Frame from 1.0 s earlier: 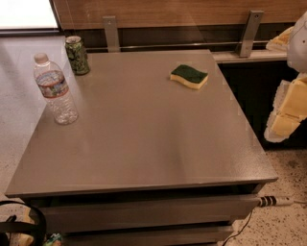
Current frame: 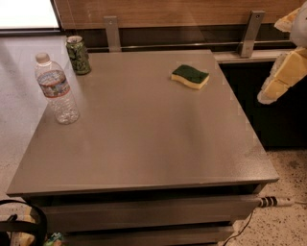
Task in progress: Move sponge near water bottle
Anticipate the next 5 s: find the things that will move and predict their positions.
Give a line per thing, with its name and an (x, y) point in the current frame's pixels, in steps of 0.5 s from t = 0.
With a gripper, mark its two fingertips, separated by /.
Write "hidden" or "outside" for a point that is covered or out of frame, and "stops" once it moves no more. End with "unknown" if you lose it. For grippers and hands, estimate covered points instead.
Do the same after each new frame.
green and yellow sponge: (189, 77) (189, 77) (189, 77) (189, 77) (189, 77) (189, 77) (189, 77) (189, 77) (189, 77) (186, 77) (183, 77)
robot gripper: (262, 99)/(276, 26) (249, 92)/(270, 32) (235, 93)/(258, 47) (226, 96)/(248, 55) (220, 96)/(239, 57) (211, 95)/(230, 59) (203, 95)/(222, 60) (192, 97)/(215, 63) (186, 97)/(210, 65) (184, 90)/(199, 70) (183, 88)/(195, 72)

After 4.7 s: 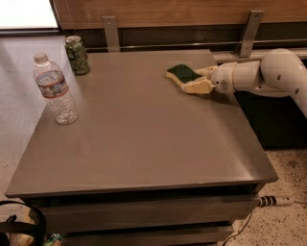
green and yellow sponge: (184, 77) (183, 77) (181, 78) (180, 77) (179, 74) (168, 81) (155, 92) (143, 101) (126, 108) (110, 112) (102, 113)
robot gripper: (183, 88)/(196, 72) (183, 88)/(195, 73) (183, 88)/(193, 73) (182, 87)/(192, 72) (182, 85)/(191, 67) (172, 93)/(181, 73) (162, 105)/(168, 83) (150, 114)/(155, 91) (134, 120)/(137, 96) (120, 124)/(122, 99) (112, 124)/(114, 99)

